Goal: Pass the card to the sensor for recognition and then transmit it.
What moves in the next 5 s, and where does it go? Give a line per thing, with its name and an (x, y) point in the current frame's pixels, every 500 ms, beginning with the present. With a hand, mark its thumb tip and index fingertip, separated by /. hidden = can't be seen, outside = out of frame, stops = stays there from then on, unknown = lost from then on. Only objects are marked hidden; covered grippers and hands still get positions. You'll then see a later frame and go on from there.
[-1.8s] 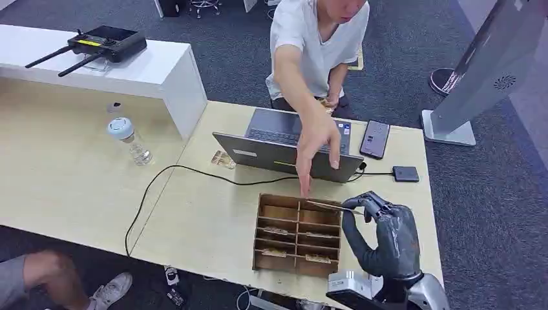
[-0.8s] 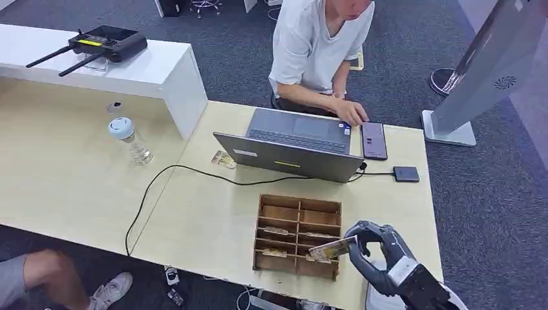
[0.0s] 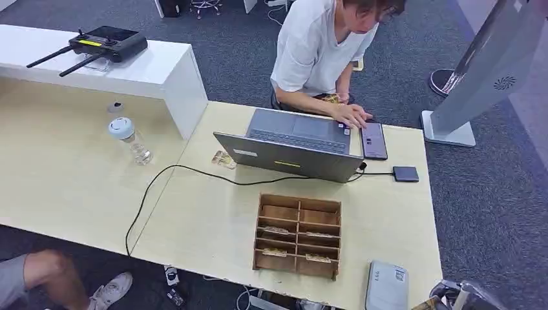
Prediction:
yellow printed card: (426, 307) (418, 306) (396, 301) (382, 291) (382, 283) (387, 275) (383, 258) (375, 214) (368, 175) (370, 156) (371, 138)
robot hand: (438, 303)/(431, 295) (431, 303)/(422, 294) (411, 294)/(404, 283) (394, 283)/(389, 271) (393, 274)/(388, 265) (397, 266)/(392, 256) (394, 252)/(389, 243) (390, 212)/(384, 203) (385, 176)/(380, 167) (380, 162)/(378, 147) (375, 148)/(377, 128)
human hand on the left: (371, 116)/(366, 128) (372, 117)/(369, 128) (373, 117)/(369, 128) (374, 117)/(376, 127) (376, 116)/(373, 132) (372, 118)/(367, 135) (371, 113)/(367, 134) (364, 101)/(359, 126) (358, 94)/(353, 121) (357, 109)/(356, 128) (355, 123)/(359, 136)

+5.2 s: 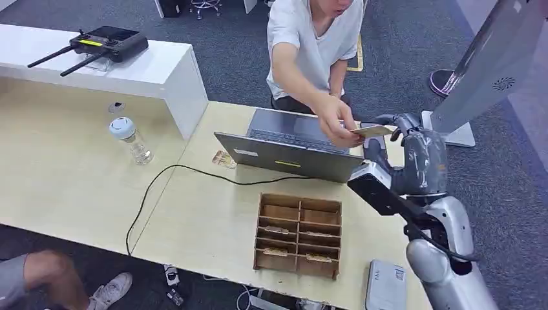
robot hand: (372, 142)/(376, 120) (363, 176)/(374, 133) (353, 209)/(373, 146) (342, 237)/(365, 162) (329, 255)/(350, 182) (318, 268)/(337, 198) (321, 262)/(333, 200) (323, 256)/(330, 202) (319, 255)/(319, 207) (320, 254)/(316, 207) (325, 249)/(319, 211)
human hand on the left: (355, 128)/(360, 139) (349, 118)/(351, 128) (343, 107)/(341, 117) (346, 104)/(343, 116) (363, 111)/(361, 128) (375, 117)/(374, 138) (373, 114)/(371, 133) stops

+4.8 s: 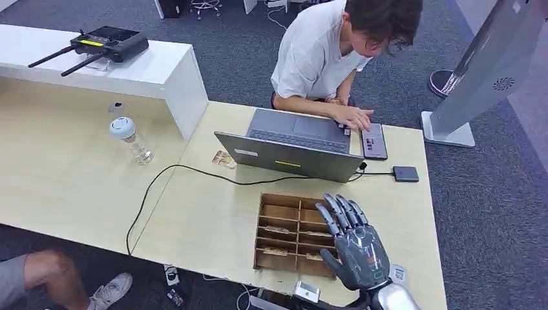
yellow printed card: (319, 236) (319, 236) (319, 236) (319, 236) (319, 236) (319, 236) (319, 236) (319, 238) (318, 238) (327, 228) (342, 213)
robot hand: (324, 252)/(318, 205) (327, 251)/(320, 209) (328, 250)/(321, 214) (329, 248)/(327, 224) (330, 249)/(326, 224) (330, 250)/(324, 222) (329, 251)/(324, 226) (327, 246)/(323, 231) (325, 243)/(322, 232) (334, 231)/(330, 221) (349, 214)/(343, 206)
human hand on the left: (373, 111)/(370, 131) (372, 111)/(368, 131) (377, 112)/(373, 132) (377, 112)/(374, 132) (375, 112)/(373, 132) (376, 112)/(375, 132) (378, 113)/(377, 132) (378, 114)/(378, 133) (378, 113)/(376, 134) (375, 114)/(371, 135) (359, 115)/(351, 134)

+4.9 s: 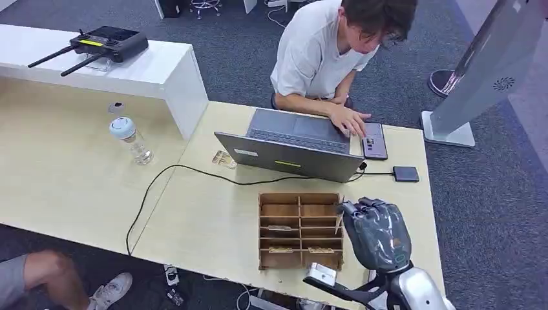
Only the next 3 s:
yellow printed card: (340, 215) (352, 204) (358, 179) (363, 152) (364, 132) (359, 124) (355, 68)
robot hand: (346, 215)/(341, 207) (362, 209)/(353, 200) (367, 184)/(358, 176) (371, 155)/(362, 147) (370, 137)/(363, 127) (364, 135)/(360, 122) (332, 163)/(366, 100)
human hand on the left: (371, 116)/(365, 137) (312, 111)/(297, 120) (320, 107)/(309, 120) (344, 104)/(342, 125) (358, 107)/(359, 128) (357, 121)/(353, 130) (342, 74)/(340, 81)
human hand on the right: (331, 100)/(327, 106) (334, 99)/(329, 108) (331, 100)/(327, 109) (326, 102)/(323, 110) (323, 104)/(320, 111) (322, 104)/(319, 111) (327, 101)/(316, 106)

